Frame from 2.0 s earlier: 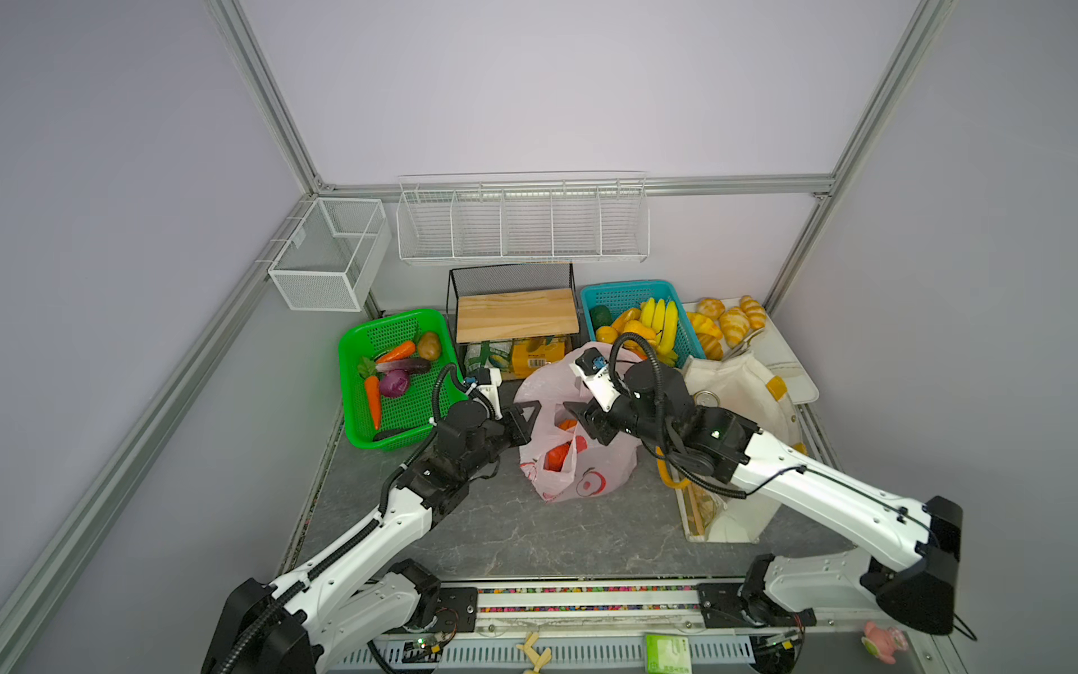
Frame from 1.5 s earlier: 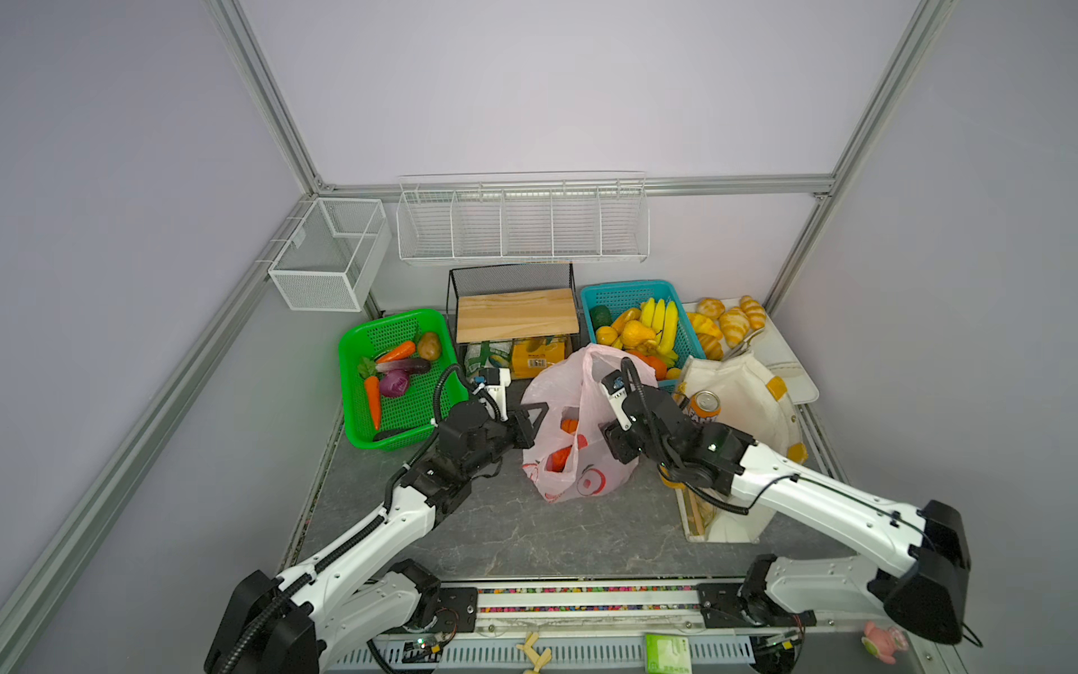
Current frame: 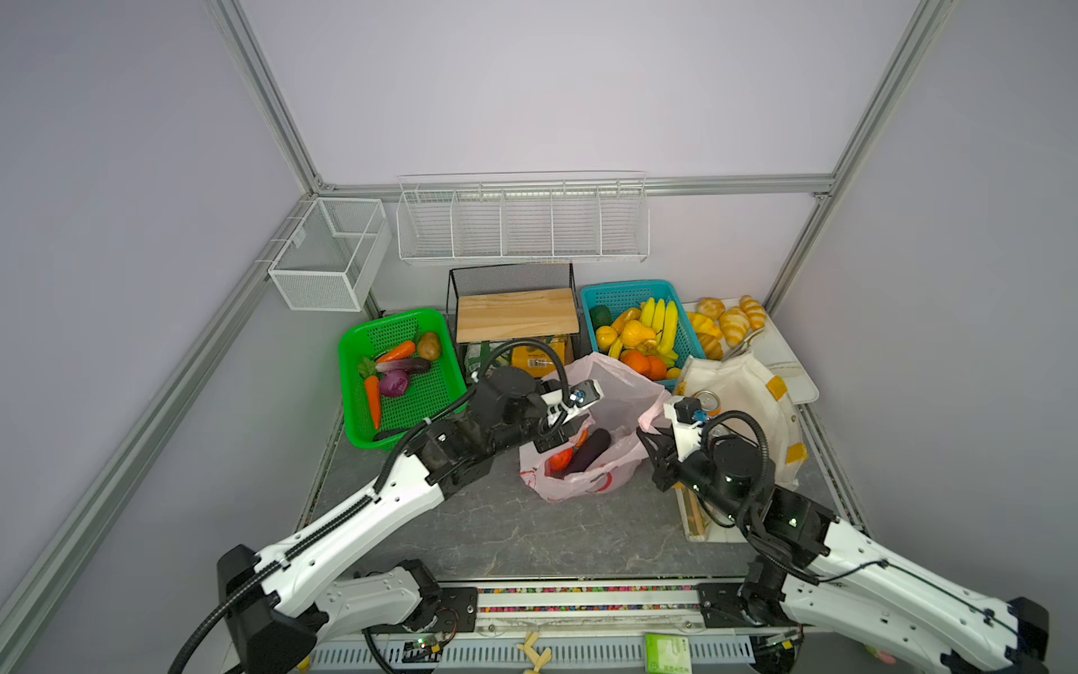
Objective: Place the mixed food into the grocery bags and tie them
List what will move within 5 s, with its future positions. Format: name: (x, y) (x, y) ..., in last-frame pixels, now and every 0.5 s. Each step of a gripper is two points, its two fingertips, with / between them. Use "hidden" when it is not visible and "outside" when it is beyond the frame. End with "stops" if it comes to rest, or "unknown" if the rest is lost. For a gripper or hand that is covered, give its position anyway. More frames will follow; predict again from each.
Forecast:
robot's left gripper: (574, 390)/(585, 415) (605, 402)/(601, 429) (598, 410)/(587, 436) (581, 414)/(576, 423) (588, 392)/(588, 393) (586, 367)/(586, 368) (572, 354)/(573, 355) (568, 349)/(569, 350) (568, 349)/(569, 350) (541, 344)/(569, 369) (562, 343)/(591, 384)
robot's right gripper: (640, 428)/(642, 426) (659, 428)/(661, 427) (653, 427)/(655, 426) (653, 427)/(654, 426) (661, 422)/(663, 421) (660, 402)/(662, 402) (649, 377)/(679, 358) (593, 357)/(617, 329) (589, 353)/(594, 348) (592, 345)/(593, 344) (586, 342)/(587, 341)

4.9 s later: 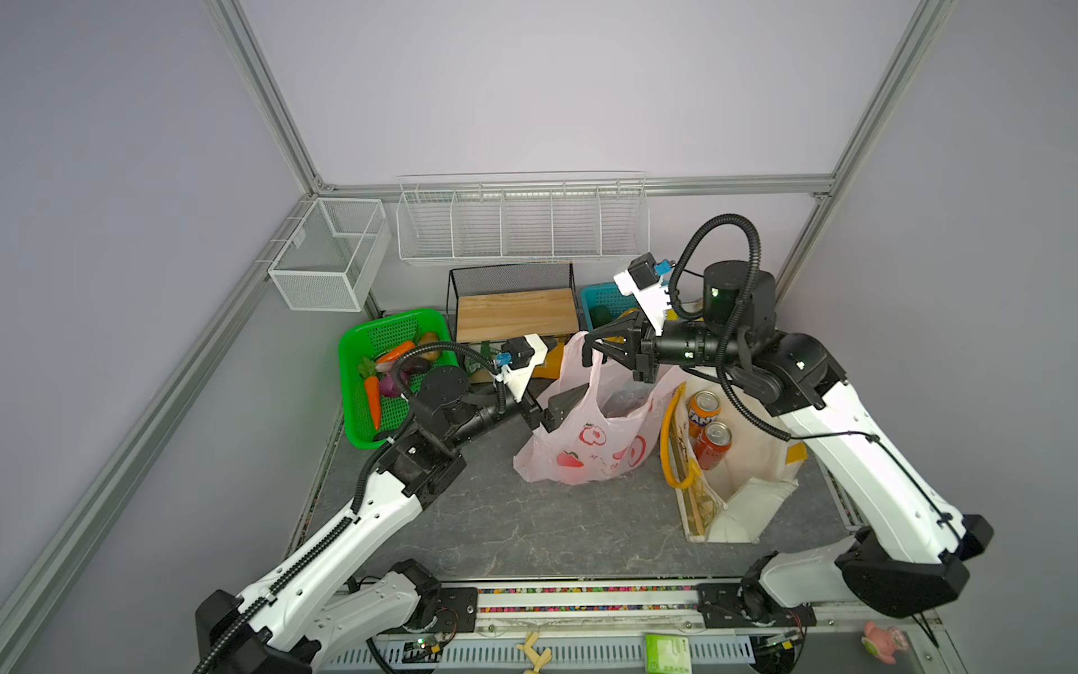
pink plastic grocery bag: (595, 418) (584, 425) (581, 426) (582, 426) (583, 423) (581, 422) (579, 422) stops
robot's left gripper: (556, 344)/(587, 384) (548, 345)/(580, 382) (552, 344)/(584, 384) (572, 364)/(576, 369) (562, 360)/(563, 361) (555, 353)/(556, 353) (555, 352)/(556, 353) (544, 341)/(552, 344) (549, 335)/(555, 337) (549, 332)/(550, 332) (541, 332)/(542, 332)
robot's right gripper: (588, 341)/(589, 340) (578, 346)/(578, 345) (562, 348)/(563, 347) (560, 346)/(570, 335) (576, 409)/(601, 373) (533, 404)/(560, 370) (532, 389)/(553, 371) (552, 384)/(556, 381) (548, 389)/(552, 386) (532, 401)/(568, 369) (522, 366)/(550, 351)

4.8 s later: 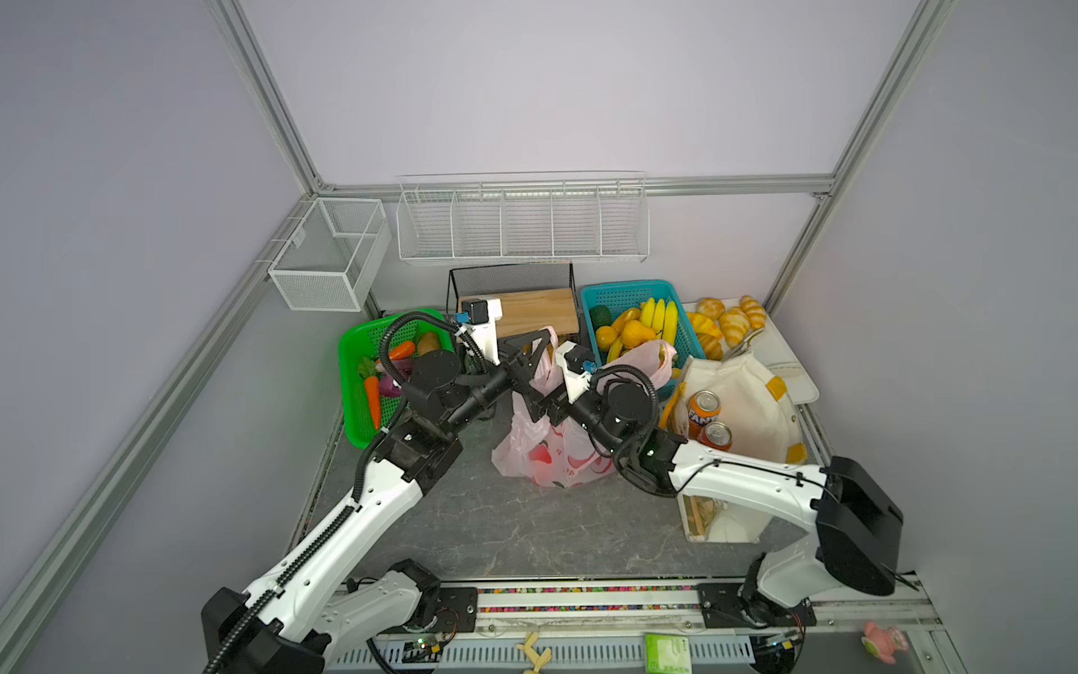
robot's left gripper: (546, 333)/(546, 333) (537, 338)/(538, 338) (532, 335)/(533, 335) (534, 334)/(535, 334) (530, 332)/(531, 332) (526, 330)/(527, 330) (517, 327)/(518, 327) (512, 327)/(512, 326) (485, 325)/(509, 325) (552, 317)/(578, 348) (630, 328)/(644, 362)
robot's right gripper: (521, 377)/(559, 349) (538, 378)/(553, 371) (525, 391)/(560, 369) (524, 385)/(544, 352) (529, 397)/(543, 380) (542, 365)/(569, 335) (620, 376)/(653, 343) (632, 414)/(658, 388) (636, 380)/(636, 380) stops

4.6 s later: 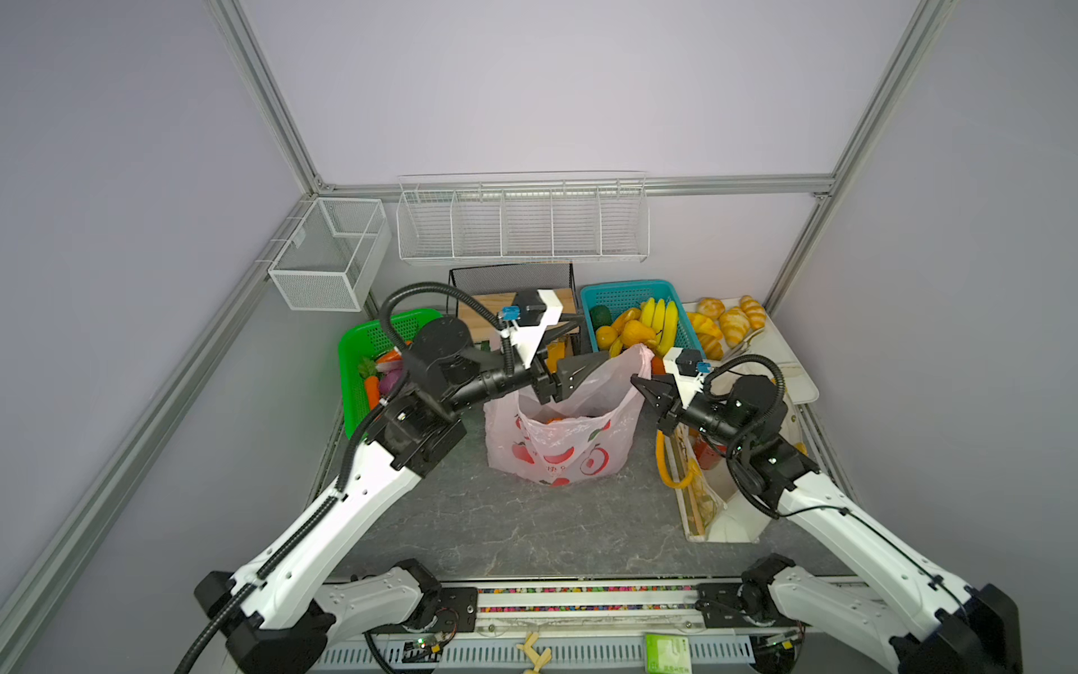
robot's left gripper: (582, 319)/(604, 353) (637, 327)/(649, 361) (654, 346)/(661, 367) (655, 355)/(655, 356) (646, 340)/(647, 341) (643, 339)/(644, 339) (624, 334)/(625, 334) (619, 330)/(619, 330) (620, 333)/(621, 333) (618, 333)/(621, 335) (597, 337)/(615, 363)
robot's right gripper: (634, 378)/(635, 377) (634, 379)/(635, 377) (634, 378)/(635, 377) (635, 391)/(668, 361) (618, 369)/(653, 348) (613, 355)/(646, 346) (606, 380)/(644, 369) (610, 379)/(636, 348) (604, 381)/(613, 351) (604, 363)/(605, 362) (607, 363)/(607, 363)

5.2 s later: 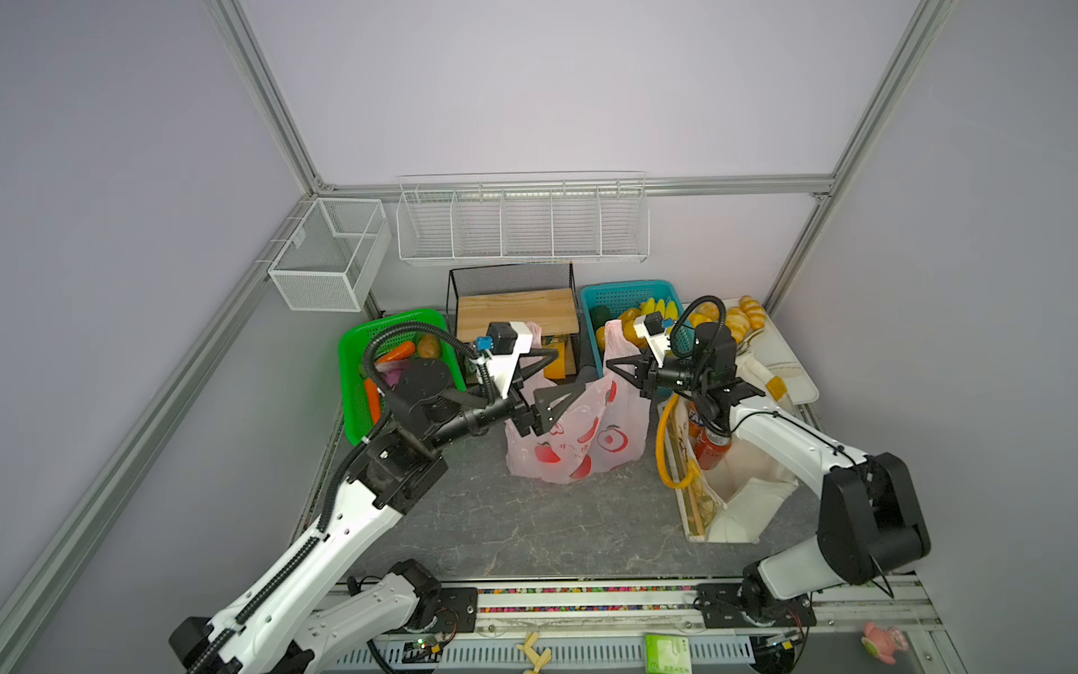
robot's left gripper: (558, 353)/(582, 384) (498, 375)/(534, 395) (504, 358)/(535, 377) (518, 340)/(545, 366) (539, 350)/(549, 365) (575, 377)/(575, 378) (586, 378)/(586, 379) (587, 377)/(587, 378) (594, 379)/(594, 380) stops

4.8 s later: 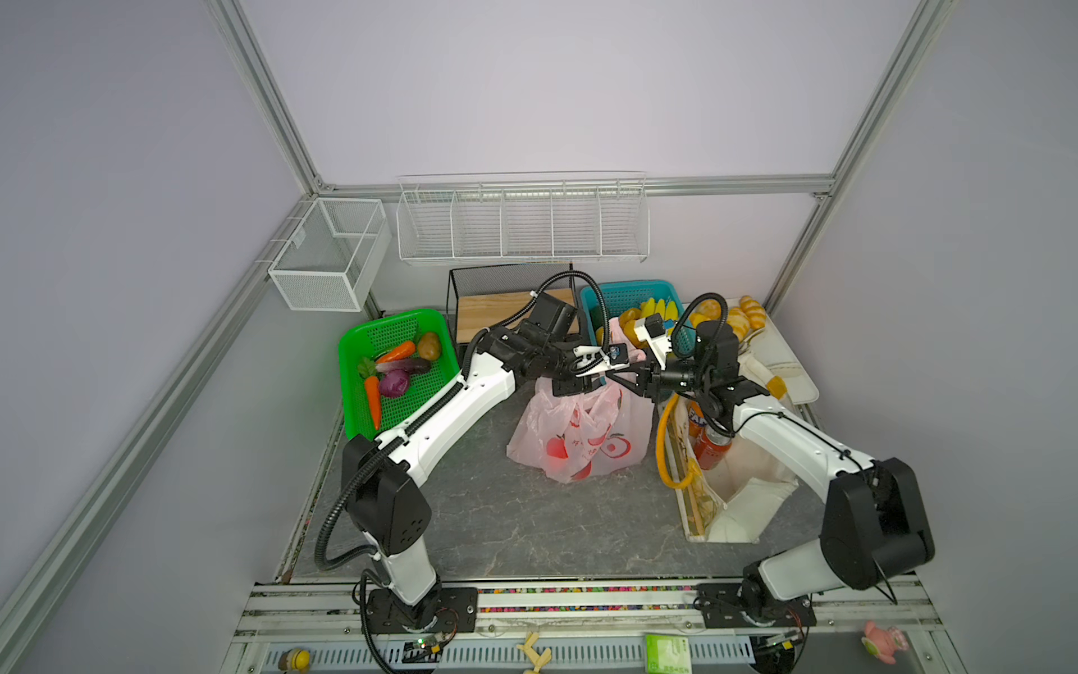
robot's left gripper: (598, 375)/(598, 376) (592, 355)/(598, 379) (611, 324)/(622, 352) (608, 356)/(609, 357) (604, 385)/(604, 386) (605, 385)/(605, 386) (604, 387)/(605, 388) (604, 391)/(604, 392) (594, 394)/(605, 414) (576, 357)/(592, 387) (584, 377)/(590, 394)

